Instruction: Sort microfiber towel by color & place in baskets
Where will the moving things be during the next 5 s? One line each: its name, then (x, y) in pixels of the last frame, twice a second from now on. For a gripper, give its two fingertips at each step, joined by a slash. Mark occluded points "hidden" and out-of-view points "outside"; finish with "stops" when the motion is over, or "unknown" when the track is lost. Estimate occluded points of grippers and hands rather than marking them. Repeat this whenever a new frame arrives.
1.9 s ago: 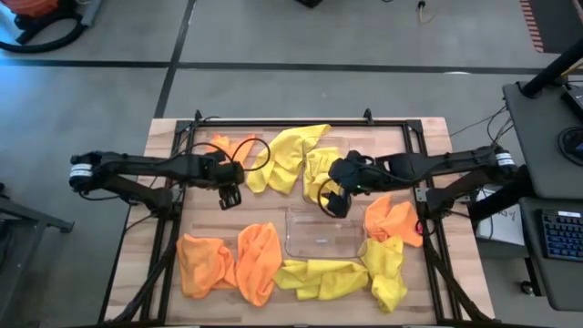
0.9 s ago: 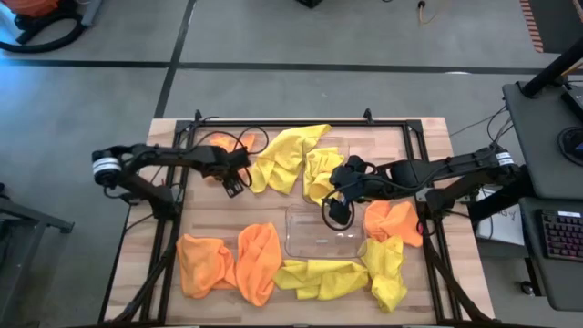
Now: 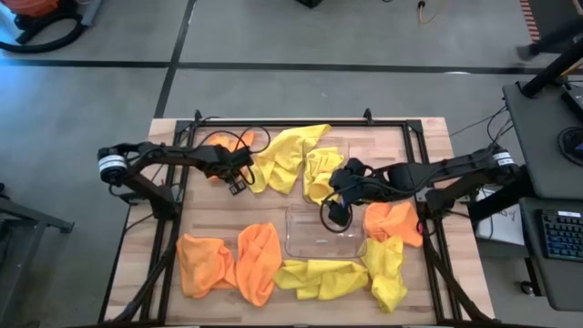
orange microfiber towel: (229, 154) (237, 154) (247, 162) (255, 177) (267, 189) (280, 197) (289, 203) (293, 206) (305, 212) (322, 224) (328, 231)
robot's left gripper: (231, 172)/(231, 172) (232, 160)/(232, 160) (224, 150)/(224, 150) (242, 168)/(242, 168) (257, 184)/(257, 184) (277, 189)/(277, 189) (288, 192)/(288, 192) (289, 196)/(289, 196) (284, 210)/(283, 213) (272, 196)/(272, 200) (266, 208)/(267, 211)
robot's right gripper: (323, 202)/(330, 183) (317, 207)/(323, 188) (312, 208)/(317, 189) (304, 207)/(308, 186) (295, 203)/(300, 182) (285, 207)/(289, 185) (281, 206)/(285, 186) (284, 198)/(284, 197) (295, 204)/(296, 203) (314, 224)/(314, 223) (319, 229)/(319, 228)

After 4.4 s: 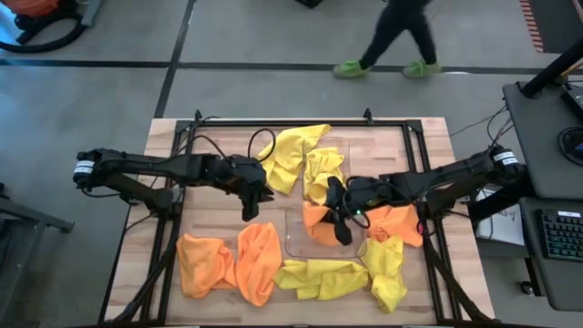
robot's left gripper: (273, 195)/(273, 199) (268, 204)/(268, 208) (256, 217)/(256, 221) (249, 226)/(250, 230) (243, 229)/(244, 232) (228, 228)/(229, 230) (228, 229)/(229, 231) (230, 227)/(231, 229) (232, 225)/(233, 227) (225, 232)/(226, 234) (216, 241)/(217, 243)
robot's right gripper: (312, 220)/(311, 219) (317, 228)/(317, 228) (319, 230)/(319, 229) (318, 229)/(317, 222) (319, 232)/(318, 216) (315, 233)/(313, 214) (309, 223)/(309, 218) (309, 228)/(309, 228) (308, 230)/(308, 230) (309, 227)/(309, 226) (312, 232)/(312, 220)

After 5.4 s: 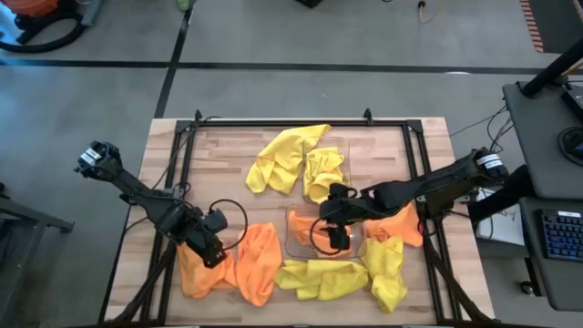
robot's left gripper: (216, 241)/(217, 243) (222, 233)/(223, 236) (243, 227)/(243, 230) (261, 205)/(261, 208) (261, 180)/(264, 187) (258, 185)/(262, 194) (263, 188)/(266, 195) (260, 184)/(260, 184) (257, 169)/(257, 169) (252, 179)/(252, 179) (256, 186)/(260, 197)
robot's right gripper: (320, 229)/(321, 213) (339, 219)/(344, 207) (348, 217)/(355, 206) (345, 215)/(351, 203) (338, 214)/(344, 203) (336, 213)/(342, 201) (336, 213)/(342, 201) (334, 213)/(340, 201) (330, 208)/(335, 196) (325, 204)/(330, 191) (325, 204)/(329, 191)

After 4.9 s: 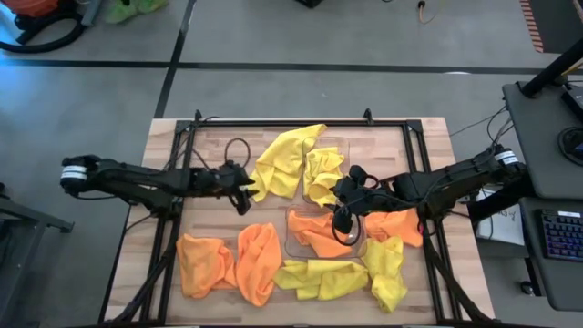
yellow microfiber towel: (283, 162) (283, 162) (284, 161) (285, 159) (277, 162) (266, 170) (266, 177) (272, 178) (276, 184) (276, 193) (275, 200)
robot's left gripper: (255, 184)/(259, 192) (262, 188)/(268, 200) (259, 183)/(266, 191) (261, 183)/(262, 183) (259, 168)/(259, 168) (251, 162)/(251, 162) (253, 166)/(253, 166) (264, 163)/(264, 163) (267, 176)/(267, 176) (265, 201)/(265, 201) (263, 209)/(263, 209)
robot's right gripper: (325, 204)/(329, 191) (325, 205)/(330, 191) (325, 205)/(330, 191) (325, 205)/(330, 191) (324, 205)/(328, 191) (316, 203)/(320, 189) (300, 207)/(304, 186) (276, 209)/(283, 187) (280, 189)/(285, 179) (283, 184)/(283, 183) (281, 195)/(284, 183)

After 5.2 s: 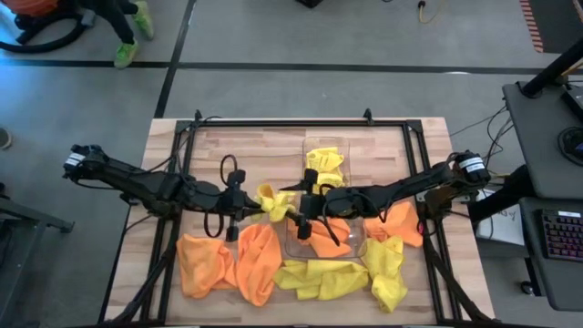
yellow microfiber towel: (274, 202) (275, 205) (274, 210) (271, 216) (268, 222) (267, 221) (267, 218) (266, 216) (266, 214) (266, 213) (266, 207)
robot's left gripper: (266, 210)/(266, 210) (277, 216)/(277, 216) (271, 204)/(271, 216) (247, 184)/(248, 200) (255, 206)/(253, 221) (259, 211)/(256, 226) (267, 212)/(267, 219) (264, 212)/(264, 214) (258, 204)/(256, 219) (252, 200)/(252, 216) (269, 207)/(269, 222)
robot's right gripper: (277, 208)/(280, 189) (277, 211)/(277, 199) (278, 207)/(278, 207) (278, 211)/(278, 211) (274, 215)/(274, 215) (273, 213)/(273, 213) (271, 210)/(271, 210) (271, 206)/(271, 206) (271, 203)/(271, 203) stops

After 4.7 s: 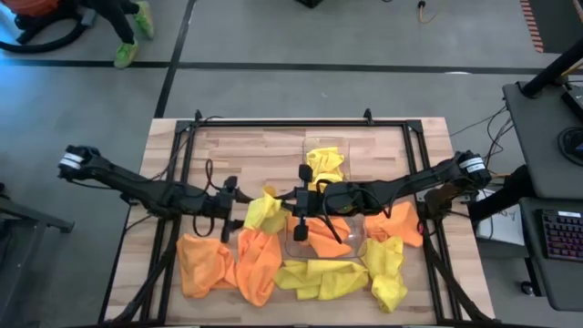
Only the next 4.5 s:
yellow microfiber towel: (266, 212) (266, 204) (267, 196) (263, 203) (257, 206) (254, 199) (255, 196) (261, 199) (267, 201) (271, 201)
robot's left gripper: (260, 205)/(259, 222) (269, 209)/(269, 216) (263, 212)/(263, 213) (256, 209)/(256, 209) (247, 201)/(247, 201) (242, 185)/(242, 185) (246, 185)/(246, 185) (254, 187)/(254, 187) (262, 196)/(262, 196) (267, 193)/(268, 200)
robot's right gripper: (272, 200)/(272, 200) (271, 199)/(271, 199) (275, 181)/(275, 181) (275, 192)/(280, 179) (279, 196)/(286, 177) (281, 196)/(287, 177) (282, 194)/(287, 174) (272, 206)/(275, 185) (269, 201)/(271, 189) (272, 196)/(272, 195)

